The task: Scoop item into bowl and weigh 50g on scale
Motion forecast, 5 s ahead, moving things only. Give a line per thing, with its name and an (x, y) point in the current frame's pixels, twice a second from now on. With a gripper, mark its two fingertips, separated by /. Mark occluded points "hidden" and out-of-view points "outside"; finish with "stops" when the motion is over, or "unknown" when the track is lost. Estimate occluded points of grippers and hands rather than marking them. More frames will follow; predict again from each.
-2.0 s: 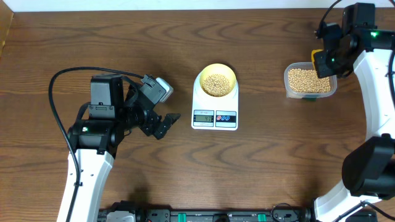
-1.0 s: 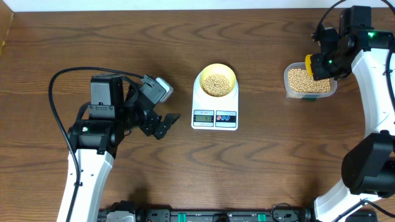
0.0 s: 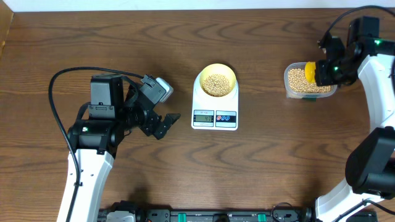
yellow measuring scoop: (315, 72) (317, 73) (320, 73) (322, 74) (293, 67) (269, 66) (245, 68) (232, 69) (227, 70) stops
robot's right gripper: (316, 78)/(316, 78) (310, 82)/(310, 82) (310, 81)/(310, 81) (324, 78)/(324, 78) (299, 72)/(299, 72) (259, 71)/(259, 71) (242, 74)/(242, 74) (233, 74)/(233, 74) (227, 78)/(227, 78) (227, 76)/(227, 76) (231, 77)/(231, 77)

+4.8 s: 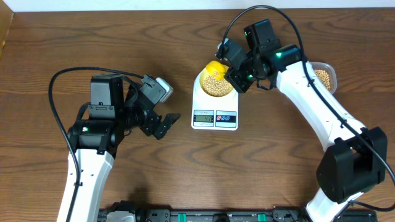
yellow measuring scoop: (220, 72) (230, 68) (230, 67) (259, 60) (287, 52) (317, 66) (305, 61) (275, 56) (234, 57) (224, 66) (226, 72)
robot's right gripper: (226, 77)/(226, 77) (236, 73)/(236, 73) (236, 72)/(236, 72) (242, 64)/(242, 64) (292, 58)/(292, 58) (318, 72)/(318, 72) (316, 73)/(316, 73) (274, 51)/(274, 51) (236, 64)/(236, 64) (230, 74)/(230, 74) (232, 76)/(232, 76)

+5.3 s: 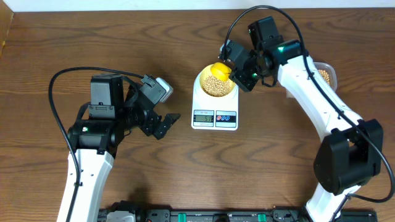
yellow measuring scoop: (225, 73) (224, 75) (223, 78) (221, 80) (221, 80) (219, 81) (224, 77) (232, 66) (243, 49) (288, 43) (321, 60)
robot's right gripper: (231, 78)/(231, 78) (227, 80)/(227, 80) (228, 81)/(228, 81) (227, 85)/(227, 85) (226, 85)/(226, 85) (224, 86)/(224, 86) (231, 81)/(231, 81) (235, 68)/(235, 68) (251, 53)/(251, 53) (296, 49)/(296, 49) (325, 66)/(325, 66)

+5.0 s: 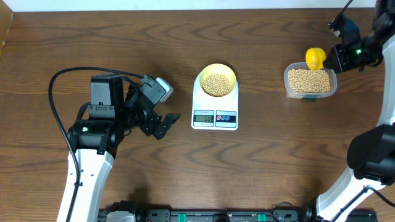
yellow measuring scoop: (321, 60) hidden hidden hidden (325, 85) stops
robot's right gripper: (325, 65)/(325, 65) (325, 71)/(325, 71) (324, 75)/(324, 75) (320, 81)/(324, 83) (321, 84)/(339, 94) (325, 92)/(353, 105) (333, 82)/(365, 95) (354, 74)/(394, 89) (368, 89)/outside (359, 92)/outside (328, 103)/(374, 102)

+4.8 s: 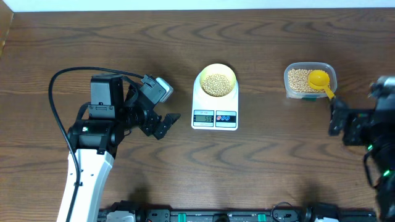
robot's left gripper: (157, 92)/(178, 115) (157, 92)/(178, 115) (157, 92)/(178, 115) (157, 92)/(178, 115) (157, 92)/(178, 115) (157, 92)/(178, 115) (157, 92)/(178, 115) (157, 92)/(178, 115) (157, 92)/(178, 115) (154, 91)/(177, 116) (121, 102)/(156, 111)
robot's right gripper: (332, 99)/(379, 99) (314, 110)/(357, 108) (304, 118)/(344, 115) (300, 122)/(338, 119) (299, 124)/(335, 122) stops

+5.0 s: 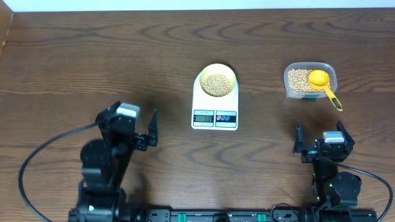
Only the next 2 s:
robot's left gripper: (121, 102)/(156, 111) (117, 121)/(150, 124) (119, 124)/(152, 127) stops

